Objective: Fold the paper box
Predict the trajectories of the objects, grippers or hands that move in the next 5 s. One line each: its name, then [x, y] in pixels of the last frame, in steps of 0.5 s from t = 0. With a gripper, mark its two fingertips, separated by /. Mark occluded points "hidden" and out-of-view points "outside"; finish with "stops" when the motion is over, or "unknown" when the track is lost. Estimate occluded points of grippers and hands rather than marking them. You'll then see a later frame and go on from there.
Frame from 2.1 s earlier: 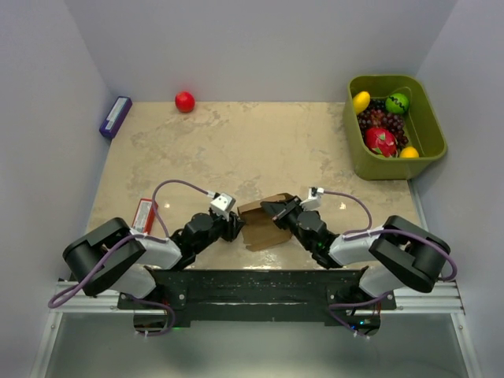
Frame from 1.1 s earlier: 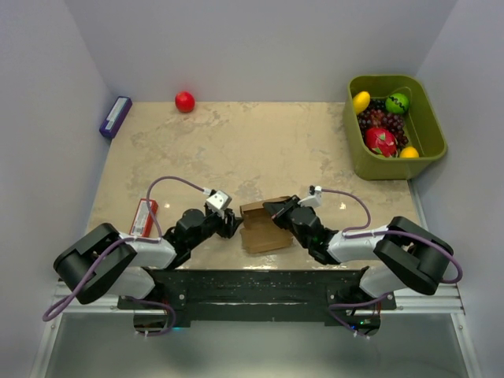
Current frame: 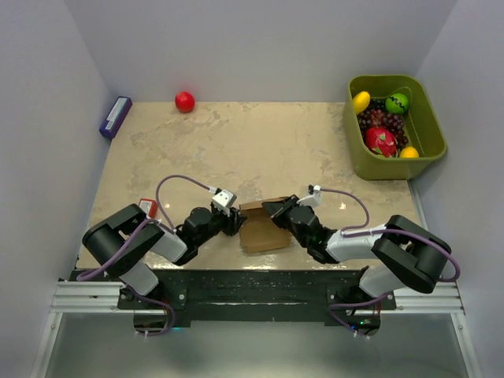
brown cardboard box: [265, 224] [263, 223] [258, 217] [253, 212] [250, 217] [242, 216] [238, 216] [237, 215] [232, 217] stops
robot's left gripper: [239, 209]/[246, 214] [242, 206]/[246, 208] [234, 200]/[236, 200] [233, 198]/[235, 199] [233, 203]/[235, 204] [225, 200]/[227, 201] [221, 198]/[223, 198] [219, 197]/[220, 197] [210, 199]/[211, 199] [207, 201]/[209, 201] [207, 201]/[208, 201]
robot's right gripper: [263, 204]/[263, 204] [265, 203]/[265, 203] [266, 193]/[283, 200] [279, 207]/[300, 206] [279, 209]/[286, 207] [276, 212]/[276, 212] [273, 211]/[273, 211] [268, 211]/[272, 211] [263, 205]/[279, 207] [247, 198]/[255, 201] [243, 195]/[249, 197]

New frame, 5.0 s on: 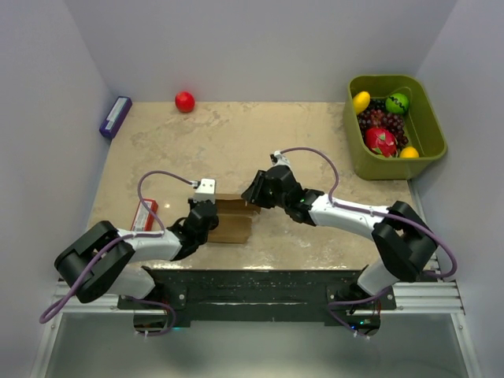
robot's right gripper: [243, 195]/[249, 197] [243, 197]/[249, 198] [239, 196]/[244, 198] [237, 195]/[241, 197] [237, 195]/[238, 195] [237, 194]/[238, 195] [237, 207]/[247, 211] [241, 216]/[251, 218] [249, 211]/[259, 213] [250, 210]/[256, 212] [250, 211]/[254, 212]

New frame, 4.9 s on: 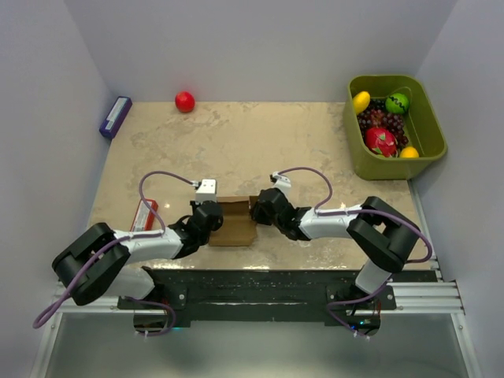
robot's right gripper: [251, 211]/[254, 212] [246, 213]/[250, 214] [244, 214]/[246, 214] [241, 211]/[250, 212] [255, 204]/[272, 204] [262, 207]/[273, 205] [259, 208]/[259, 208] [252, 209]/[252, 209] [248, 208]/[249, 207] [242, 201]/[261, 196] [266, 198]/[277, 195]

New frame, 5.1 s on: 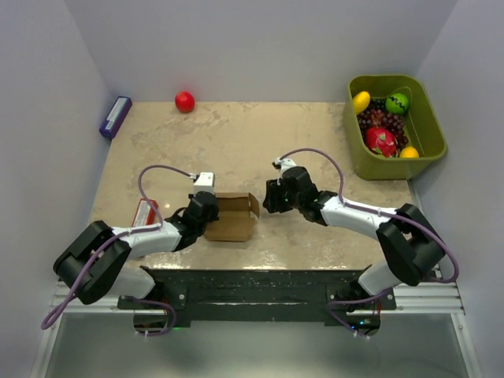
robot's left gripper: [210, 203]/[211, 203] [210, 203]/[211, 203] [211, 203]/[212, 203] [212, 203]/[213, 203] [212, 203]/[213, 203] [212, 203]/[213, 203] [212, 203]/[213, 203] [213, 202]/[214, 202] [216, 202]/[217, 202] [213, 198]/[230, 202] [206, 204]/[229, 209]
robot's right gripper: [264, 204]/[273, 201] [251, 207]/[258, 203] [244, 209]/[251, 206] [246, 204]/[252, 202] [249, 199]/[251, 198] [249, 195]/[251, 194] [252, 192]/[253, 192] [253, 195]/[258, 194] [254, 203]/[271, 198] [248, 203]/[266, 194] [247, 193]/[264, 185]

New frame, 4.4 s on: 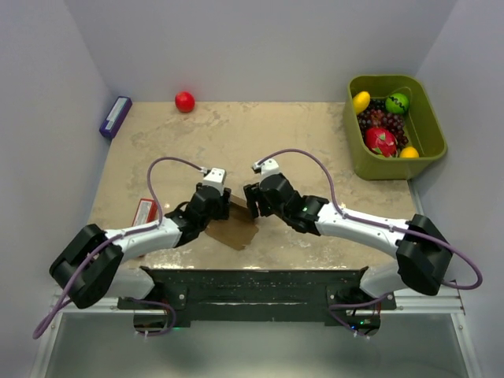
brown cardboard box: [233, 220] [231, 221] [230, 221] [229, 222] [229, 219] [229, 216] [230, 214] [233, 211] [249, 202] stops
robot's left gripper: [213, 200]/[228, 203] [207, 203]/[230, 209] [177, 175]/[200, 174] [166, 177]/[191, 178] [166, 177]/[191, 178] [166, 177]/[191, 178] [166, 177]/[191, 178] [166, 176]/[191, 177] [192, 187]/[213, 189] [211, 195]/[231, 196] [218, 192]/[239, 194]
robot's right gripper: [249, 204]/[267, 196] [247, 196]/[265, 187] [235, 199]/[248, 189] [227, 210]/[238, 199] [236, 207]/[242, 199] [238, 200]/[240, 197] [240, 198]/[240, 198] [249, 197]/[249, 197] [260, 200]/[260, 200] stops

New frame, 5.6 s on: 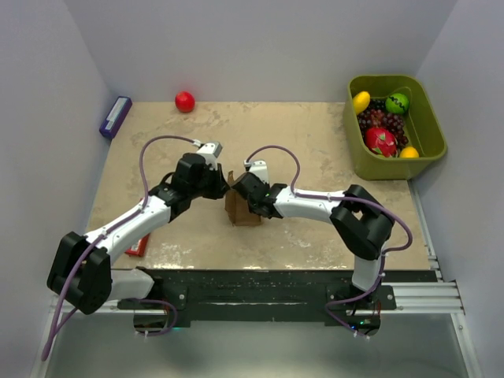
brown cardboard box: [243, 202] [239, 208] [245, 218] [247, 222] [247, 222] [243, 220] [248, 202] stops
robot's left gripper: [227, 187]/[229, 187] [225, 190]/[225, 190] [238, 196]/[238, 196] [241, 200]/[241, 200] [239, 199]/[239, 199] [214, 173]/[231, 190] [200, 173]/[220, 188] [201, 172]/[221, 189] [207, 176]/[220, 187] [216, 180]/[221, 184] [221, 184]/[221, 184]
robot's right gripper: [258, 202]/[258, 202] [249, 192]/[267, 188] [252, 198]/[266, 186] [254, 200]/[263, 189] [258, 198]/[260, 196] [261, 204]/[261, 204] [271, 189]/[271, 189] [270, 183]/[270, 183] stops

